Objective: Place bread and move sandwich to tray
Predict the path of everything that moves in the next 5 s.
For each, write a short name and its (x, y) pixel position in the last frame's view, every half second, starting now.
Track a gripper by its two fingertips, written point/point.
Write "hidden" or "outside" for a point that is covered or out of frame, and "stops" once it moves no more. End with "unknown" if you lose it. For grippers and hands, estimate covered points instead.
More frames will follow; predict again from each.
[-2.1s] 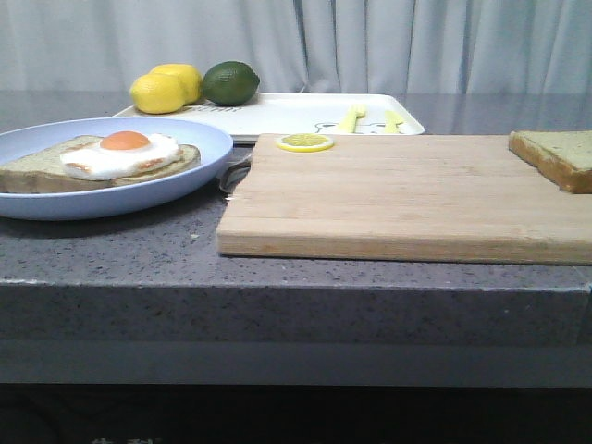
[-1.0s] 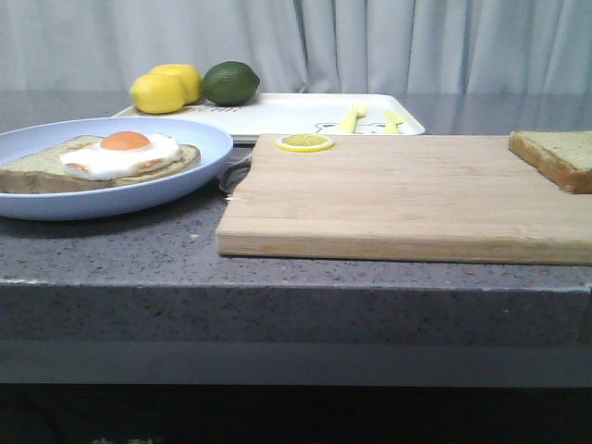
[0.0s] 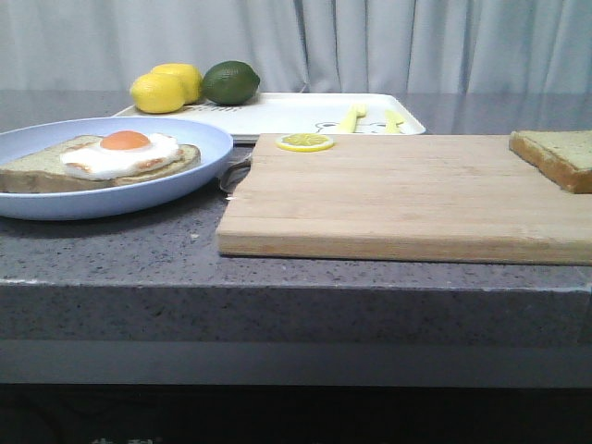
plain bread slice: (572, 160) (572, 160) (572, 160) (569, 160) (563, 161) (557, 161) (517, 96) (308, 10) (73, 31) (71, 85) (84, 134)
robot's right gripper: outside outside outside outside outside outside outside outside outside (161, 94)/(168, 106) (158, 95)/(178, 129)

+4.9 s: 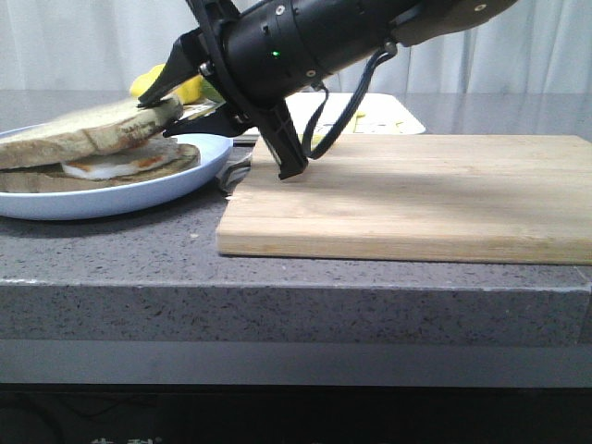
plain bread slice: (83, 134) (85, 133) (85, 133) (85, 133) (85, 133) (87, 133) (89, 133) (91, 132) (92, 101) (94, 51) hidden
light blue plate: (97, 169) (97, 169) (97, 169) (97, 169) (97, 169) (98, 169) (100, 169) (102, 169) (105, 142) (132, 63) (186, 23)
bread slice with fried egg: (98, 164) (98, 164) (98, 164) (98, 164) (98, 164) (99, 164) (101, 164) (103, 165) (103, 138) (128, 59) (185, 20)
robot's left gripper: outside outside outside outside outside outside outside outside/(10, 181) outside (33, 24)/(35, 21) outside
robot's right gripper: (151, 99)/(170, 131) (264, 18)/(275, 32) outside outside outside outside stops

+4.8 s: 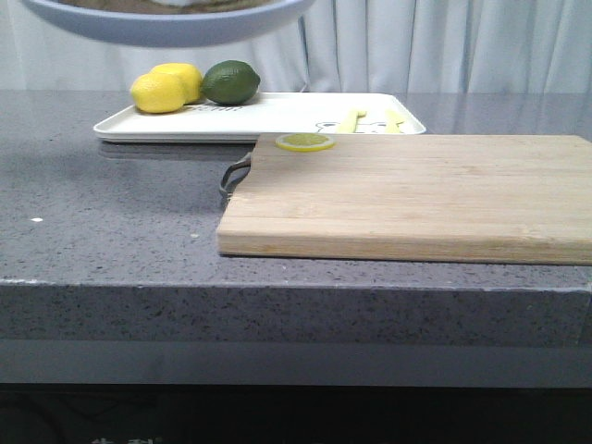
plain bread slice: hidden hidden (256, 66) (251, 79) (254, 86) stops
light blue plate: (166, 6) (219, 50) (260, 88) (252, 100) (258, 109) stops
bread slice with fried egg: (165, 1) (219, 52) (261, 95) (254, 102) (259, 104) stops
robot's left gripper: outside (173, 20)/(175, 18) (197, 82)/(199, 81) (182, 89)/(197, 80) (175, 47)/(198, 32) outside (156, 3)/(157, 3) outside outside outside outside

